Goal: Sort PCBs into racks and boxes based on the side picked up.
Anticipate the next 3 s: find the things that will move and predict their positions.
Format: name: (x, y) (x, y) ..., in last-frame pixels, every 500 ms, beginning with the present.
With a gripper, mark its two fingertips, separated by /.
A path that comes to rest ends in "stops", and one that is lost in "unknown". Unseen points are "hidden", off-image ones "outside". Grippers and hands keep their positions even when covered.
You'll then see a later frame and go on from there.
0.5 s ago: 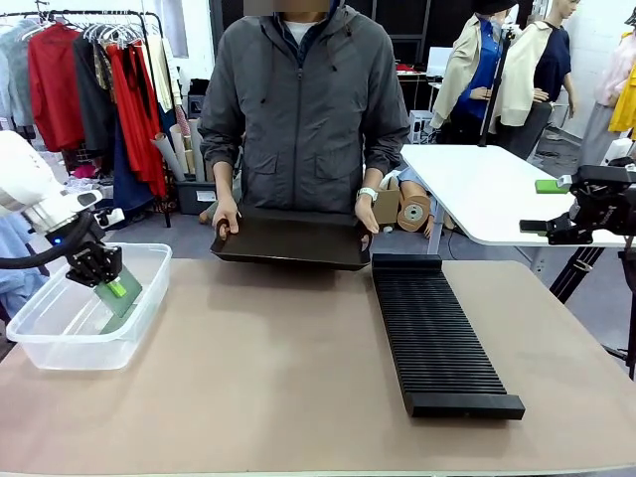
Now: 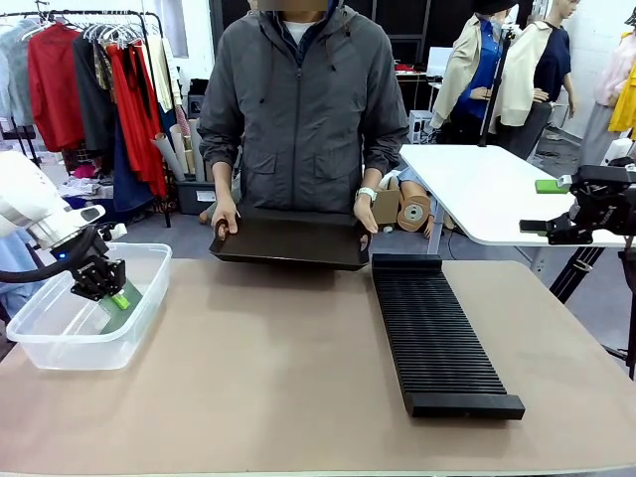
green circuit board: (119, 301) (118, 309) (116, 315) stops
robot's left gripper: (125, 307)/(124, 308) (129, 292)/(113, 299) (130, 266)/(98, 277) (130, 268)/(97, 280) (132, 268)/(99, 280) (136, 255)/(106, 270) (145, 208)/(130, 236)

